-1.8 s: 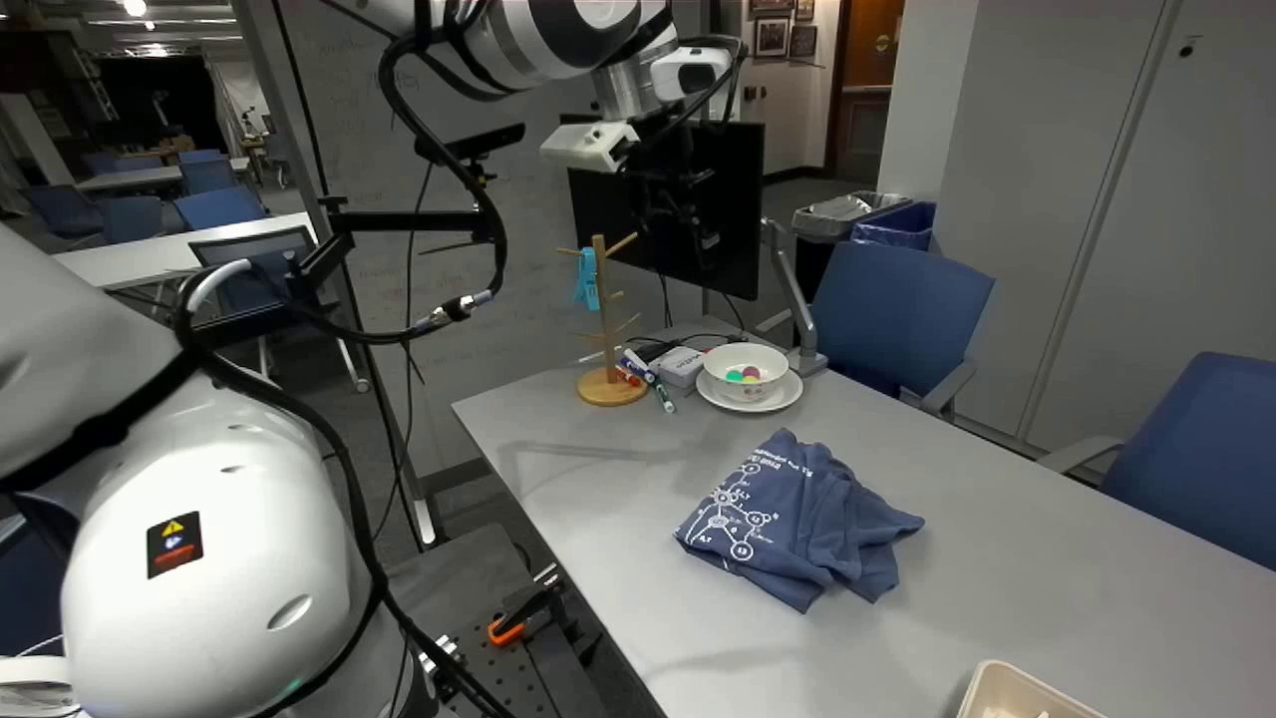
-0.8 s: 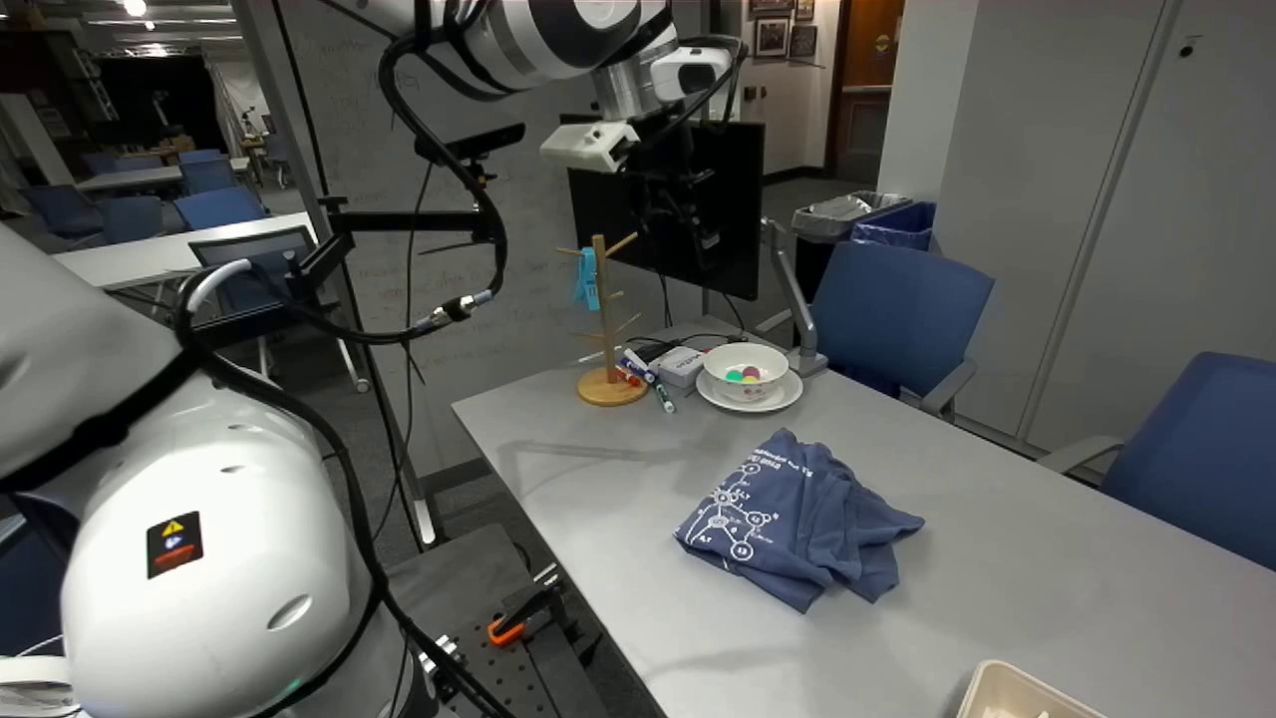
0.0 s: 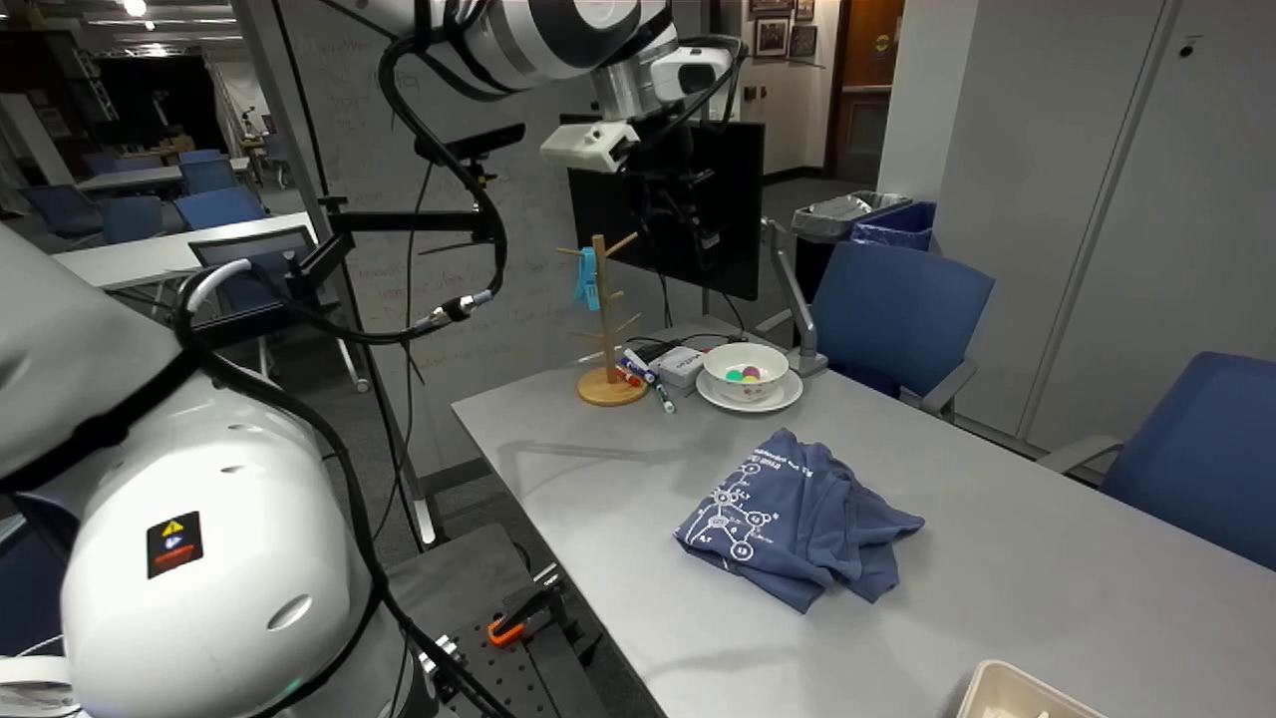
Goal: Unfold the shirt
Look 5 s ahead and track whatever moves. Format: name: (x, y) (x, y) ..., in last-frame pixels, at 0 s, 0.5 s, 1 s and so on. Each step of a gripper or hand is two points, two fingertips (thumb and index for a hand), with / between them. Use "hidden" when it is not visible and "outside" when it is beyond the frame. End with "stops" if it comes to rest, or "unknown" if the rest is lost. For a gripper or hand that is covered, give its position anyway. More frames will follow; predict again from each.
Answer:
gripper: (712, 262)/(668, 249) (712, 262)/(668, 249) (712, 262)/(668, 249) (712, 262)/(668, 249) (712, 262)/(668, 249) (732, 295)/(687, 279) (744, 365)/(700, 342) (751, 372)/(706, 348) (801, 403)/(750, 376) (810, 420)/(760, 392) (821, 430)/(772, 403)

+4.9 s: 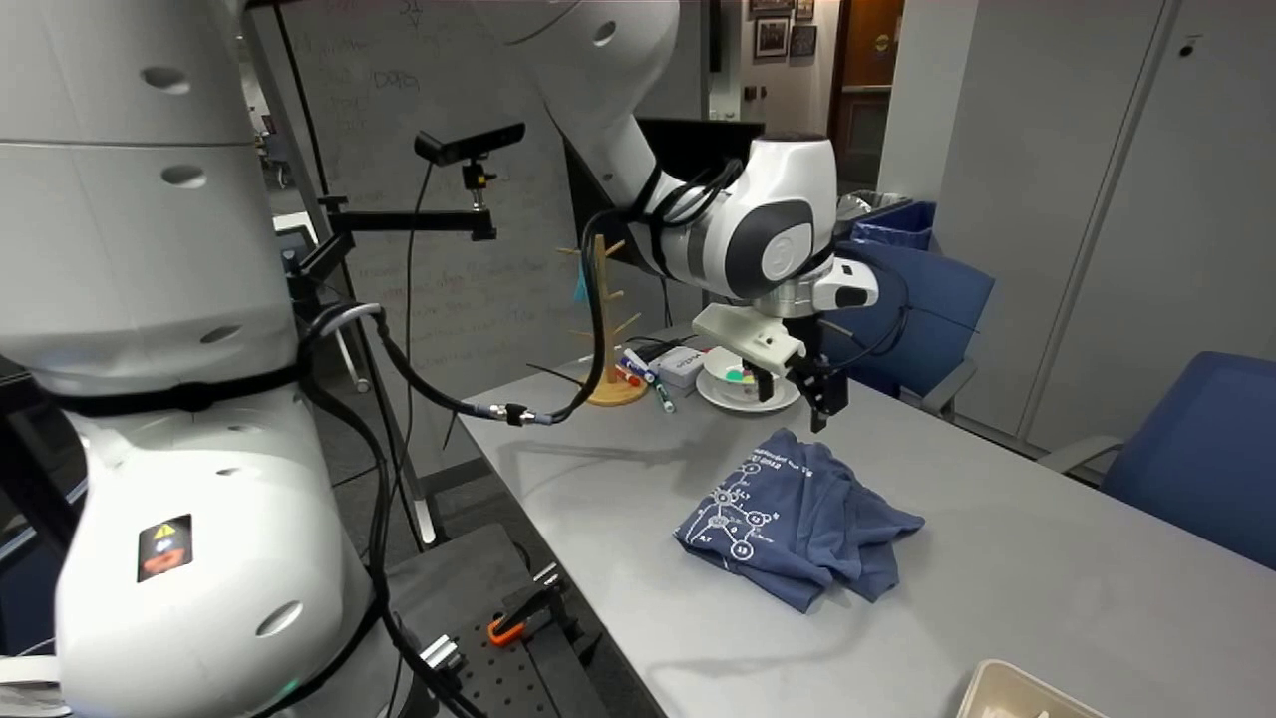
blue printed t-shirt: (800, 521) (800, 521) (800, 521) (800, 521) (800, 521) (799, 519) (789, 508) (765, 493) stops
operator's hand: outside (43, 514)/(87, 491) (90, 452)/(108, 468) (90, 471)/(107, 487) (75, 446)/(96, 463) (24, 391)/(48, 407) outside outside outside outside (84, 419)/(96, 463)
gripper: (818, 427)/(769, 399) (840, 467)/(788, 438) (867, 489)/(814, 458) (862, 492)/(818, 464) (848, 497)/(827, 483) (830, 466)/(826, 464) (766, 384)/(762, 382) (685, 359)/(682, 357) (670, 384)/(645, 373) (715, 393)/(670, 374) (781, 442)/(735, 416)

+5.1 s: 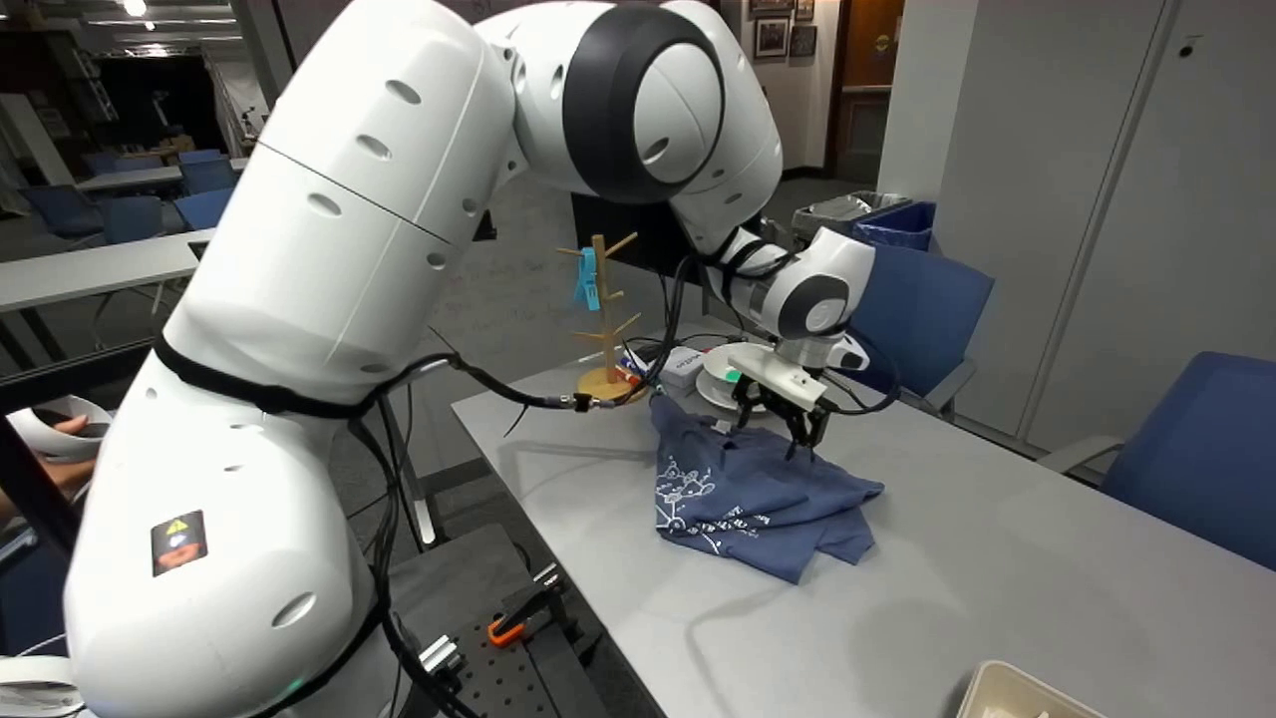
blue printed t-shirt: (756, 493) (756, 493) (756, 493) (756, 493) (756, 493) (753, 487) (739, 474) (702, 477) (680, 487) stops
gripper: (789, 457)/(744, 428) (791, 481)/(752, 452) (815, 499)/(778, 474) (811, 499)/(783, 481) (796, 493)/(794, 491) (759, 426)/(758, 425) (652, 347)/(651, 346) (563, 349)/(552, 343) (584, 361)/(543, 338) (654, 379)/(608, 356) (678, 417)/(633, 397)

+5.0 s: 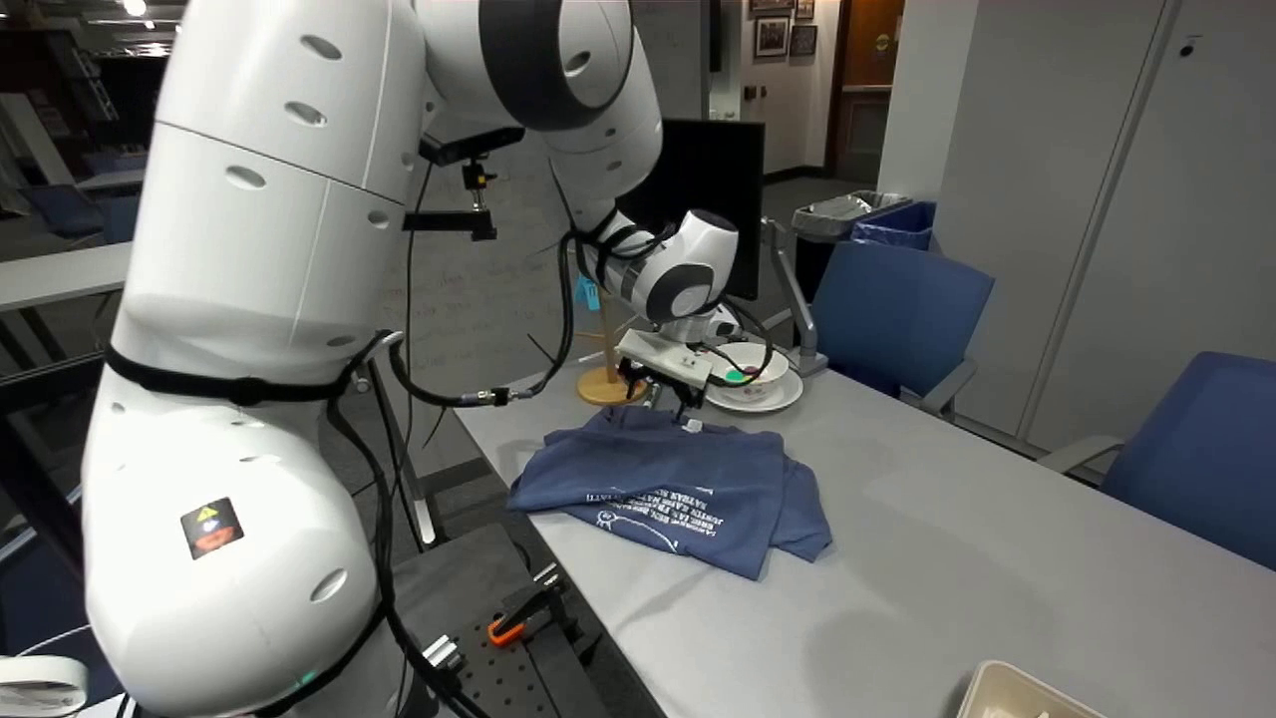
blue printed t-shirt: (680, 487) (680, 487) (680, 487) (689, 490) (710, 499) (765, 529) (797, 549) stops
operator's hand: outside outside (50, 423)/(82, 409) (53, 448)/(83, 449) (59, 478)/(85, 492) (67, 513)/(89, 533) (71, 494)/(88, 517) (30, 395)/(58, 426) (40, 345)/(52, 379) (46, 384)/(67, 410) (61, 398)/(76, 421)
gripper: (678, 417)/(633, 397) (694, 424)/(647, 416) (721, 452)/(674, 443) (738, 470)/(692, 458) (773, 483)/(727, 468) (831, 514)/(781, 494) (891, 543)/(836, 520) (886, 518)/(833, 496) (805, 435)/(758, 419) (724, 413)/(681, 398) (703, 439)/(660, 428)

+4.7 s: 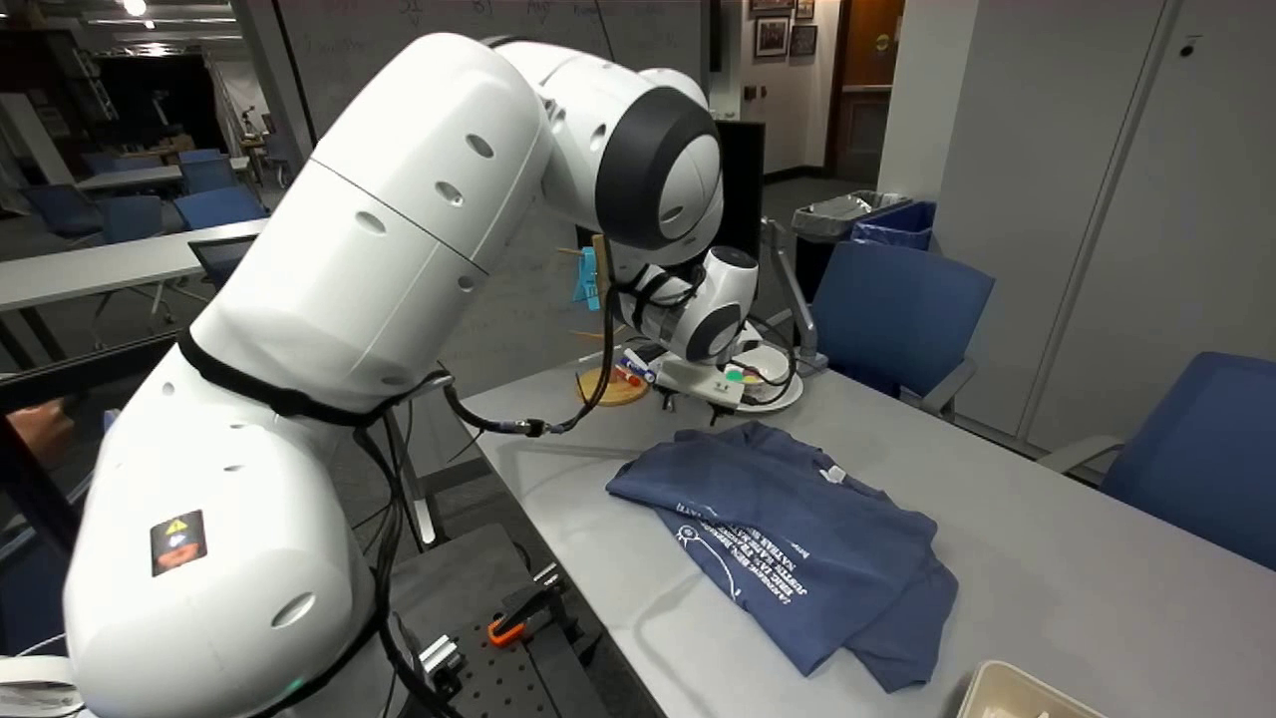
blue printed t-shirt: (801, 552) (801, 552) (801, 552) (801, 552) (797, 543) (791, 543) (784, 543) (746, 552) stops
operator's hand: (48, 397)/(72, 421) (66, 399)/(78, 421) (74, 399)/(82, 427) (8, 359)/(40, 411) outside outside outside outside outside outside outside
gripper: (712, 422)/(669, 408) (700, 443)/(663, 433) (690, 445)/(678, 442) (691, 446)/(691, 446) (721, 408)/(721, 408) (689, 398)/(689, 398) (583, 397)/(582, 397) (504, 407)/(492, 391) (561, 426)/(526, 390) (655, 466)/(609, 439) (717, 493)/(672, 478)

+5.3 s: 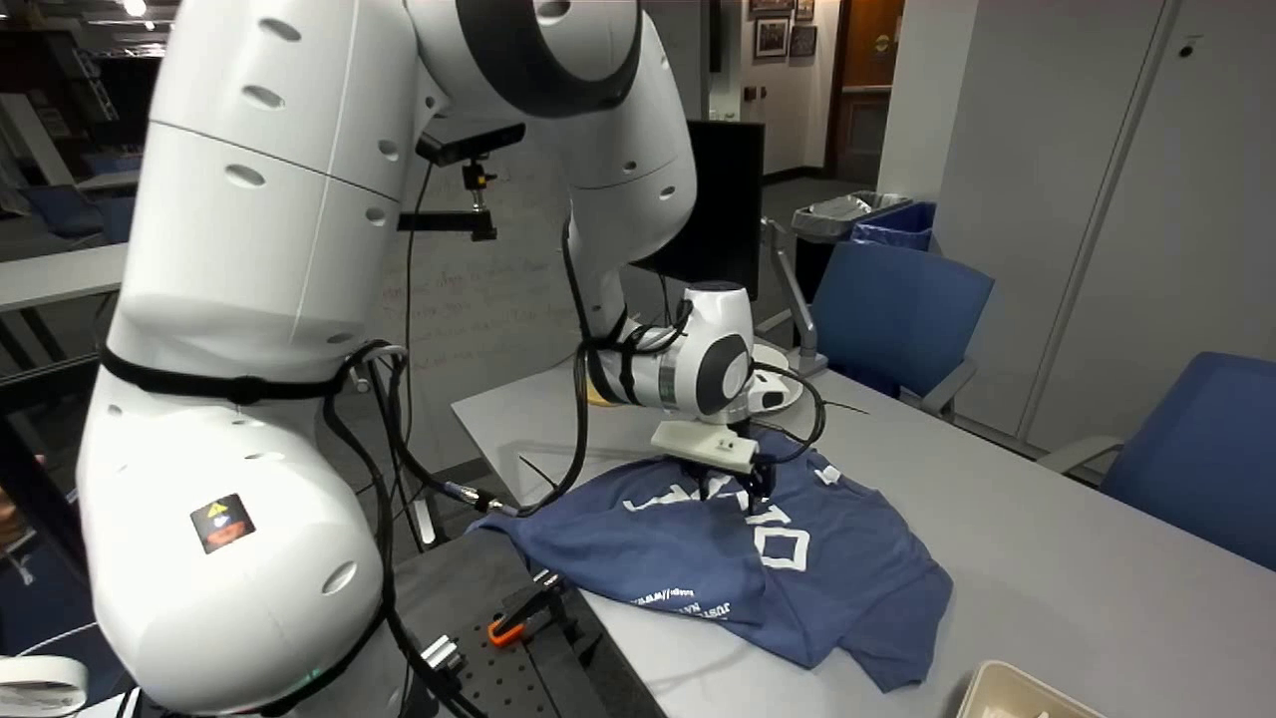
blue printed t-shirt: (746, 552) (746, 552) (746, 552) (746, 552) (746, 552) (746, 552) (744, 552) (742, 552) (740, 552) (735, 557) (730, 572)
gripper: (750, 508)/(706, 496) (759, 497)/(717, 486) (758, 500)/(721, 490) (753, 500)/(720, 490) (745, 501)/(716, 492) (734, 505)/(732, 505) (723, 497)/(721, 496) (701, 490)/(699, 490) (673, 512)/(671, 511) (650, 513)/(643, 509) (658, 510)/(620, 490)

